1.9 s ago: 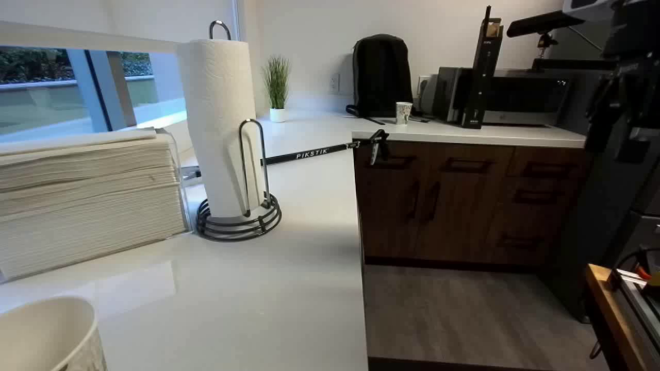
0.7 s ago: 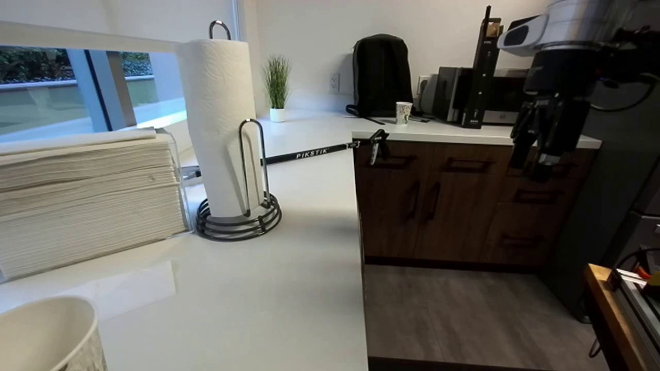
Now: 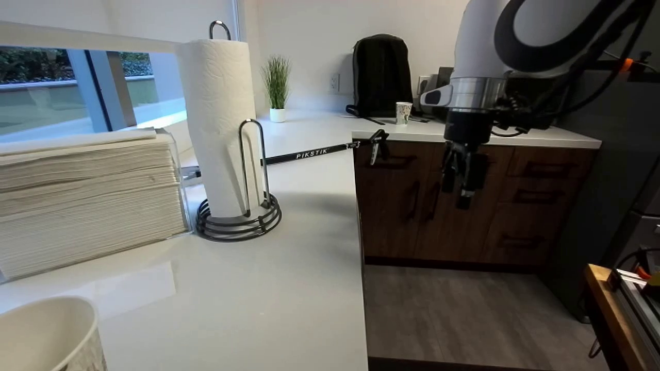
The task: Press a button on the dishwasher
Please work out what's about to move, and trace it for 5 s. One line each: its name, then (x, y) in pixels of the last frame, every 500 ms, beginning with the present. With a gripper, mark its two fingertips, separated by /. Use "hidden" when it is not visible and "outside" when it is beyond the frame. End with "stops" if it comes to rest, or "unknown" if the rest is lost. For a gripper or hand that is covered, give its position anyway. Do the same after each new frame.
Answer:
gripper: (447, 192)/(462, 208) (416, 199)/(423, 214) (403, 201)/(405, 213) (401, 202)/(402, 213) (401, 205)/(404, 215) (395, 216)/(398, 225) (393, 217)/(397, 229) (384, 227)/(387, 235) (378, 230)/(378, 231) (374, 232)/(374, 232) (366, 234)/(366, 234)

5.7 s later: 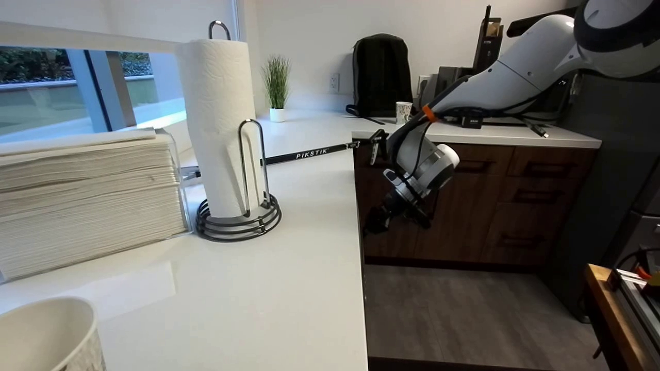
gripper: (360, 237)/(360, 237) (360, 232)/(360, 232) (361, 219)/(361, 219) (363, 220)/(363, 220) (364, 222)/(364, 222) (359, 226)/(359, 226) (359, 225)/(359, 225) (359, 217)/(359, 218) (359, 215)/(359, 215) (365, 219)/(365, 219) (383, 210)/(383, 212)

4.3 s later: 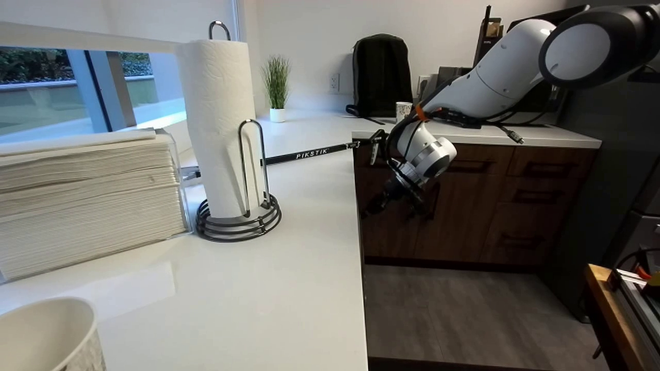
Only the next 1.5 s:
gripper: (361, 218)/(361, 218) (375, 217)/(375, 217) (383, 193)/(383, 197) (405, 170)/(393, 177)

